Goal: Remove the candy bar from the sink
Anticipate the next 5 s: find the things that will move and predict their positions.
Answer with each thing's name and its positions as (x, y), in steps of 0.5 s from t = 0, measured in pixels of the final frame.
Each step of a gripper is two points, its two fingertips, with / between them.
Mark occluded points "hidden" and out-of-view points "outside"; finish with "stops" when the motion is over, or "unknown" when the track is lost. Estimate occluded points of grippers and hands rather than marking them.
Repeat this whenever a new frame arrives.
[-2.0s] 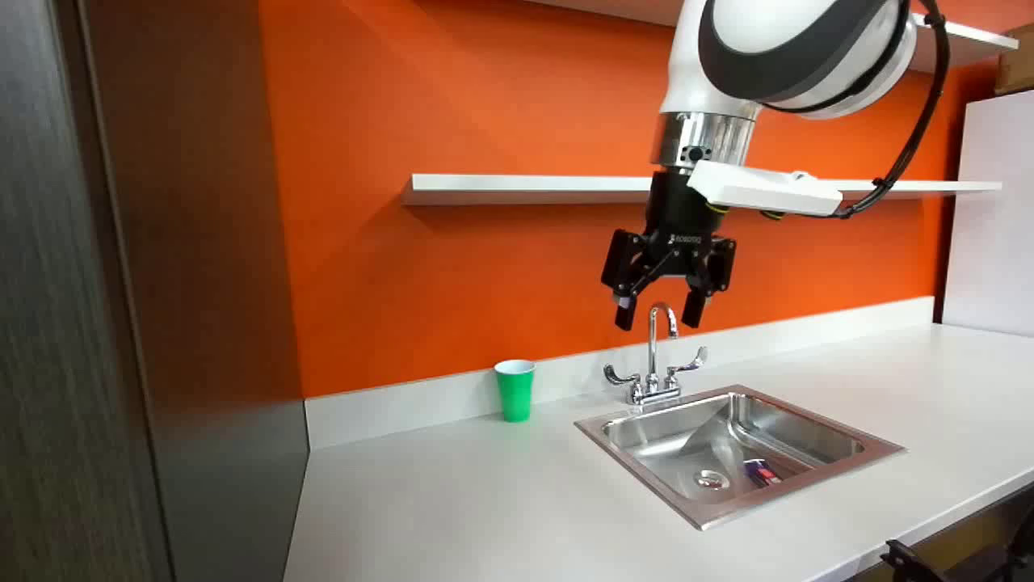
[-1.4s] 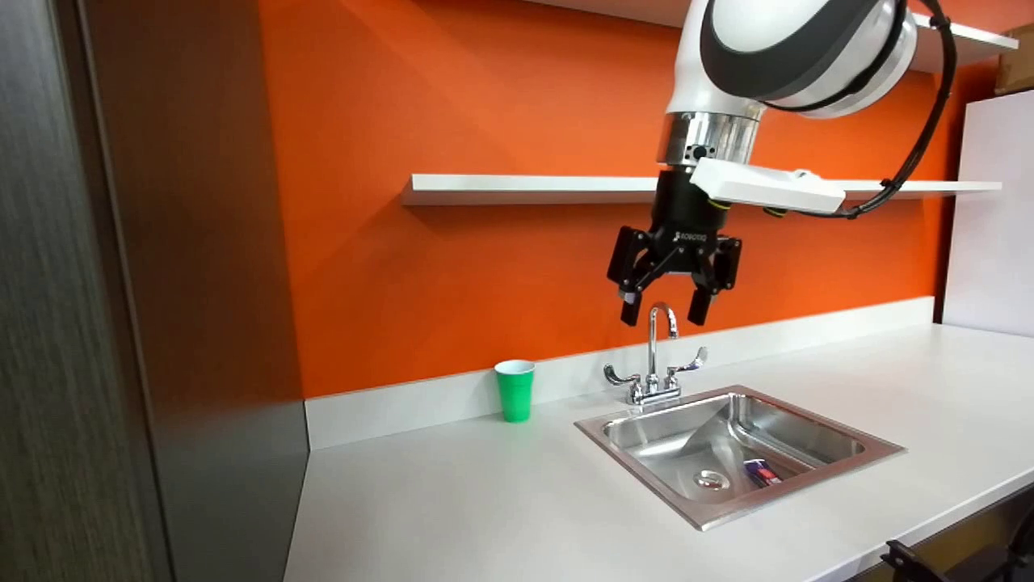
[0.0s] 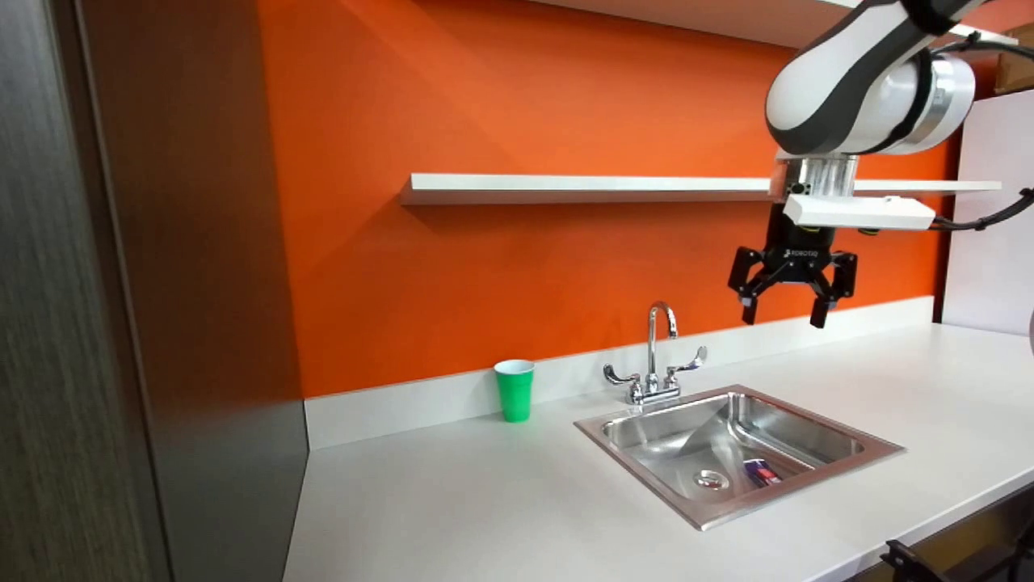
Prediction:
gripper: (812, 324)/(750, 323) (825, 351)/(771, 352) (817, 378)/(769, 381) (811, 405)/(764, 407) (813, 427)/(767, 429) (816, 441)/(770, 442) (809, 451)/(765, 453) (809, 452)/(765, 454) (811, 459)/(766, 461) (816, 477)/(770, 478) (814, 474)/(768, 476)

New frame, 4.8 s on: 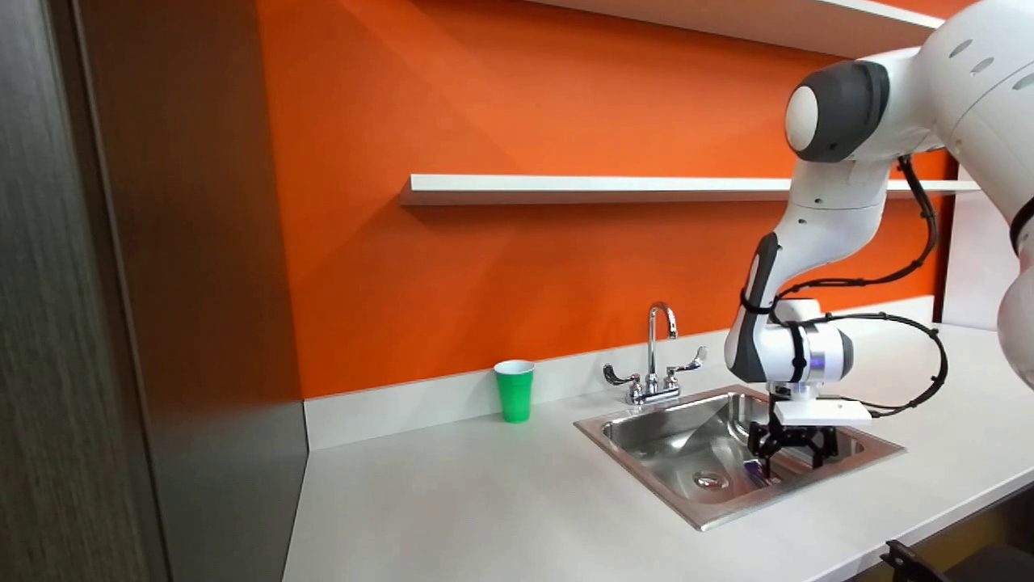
purple candy bar: (769, 480) (769, 480) (769, 480) (773, 480) (784, 479) (785, 477) (775, 466) (766, 443) (757, 429) (737, 426) (691, 432)
gripper: (815, 475)/(769, 476) (812, 474)/(767, 477) (807, 473)/(764, 478) (806, 475)/(763, 479) (794, 483)/(775, 486) (791, 483)/(777, 485) (777, 466)/(764, 468) (763, 435)/(750, 438) (754, 424)/(741, 428) (736, 420)/(726, 426) (687, 423)/(679, 431)

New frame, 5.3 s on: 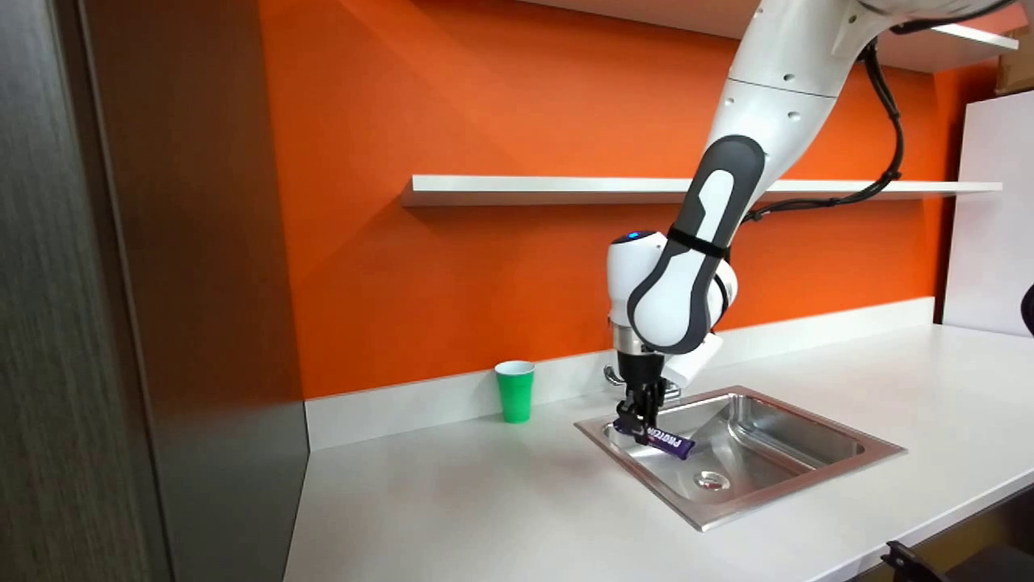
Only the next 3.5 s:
purple candy bar: (654, 438) (638, 457) (621, 476) (606, 493) stops
gripper: (648, 432)/(642, 441) (607, 459)/(602, 470) (601, 475)/(596, 489) (606, 459)/(590, 491) (630, 438)/(600, 461) (674, 426)/(634, 440) (708, 445)/(661, 455) (723, 456)/(674, 466)

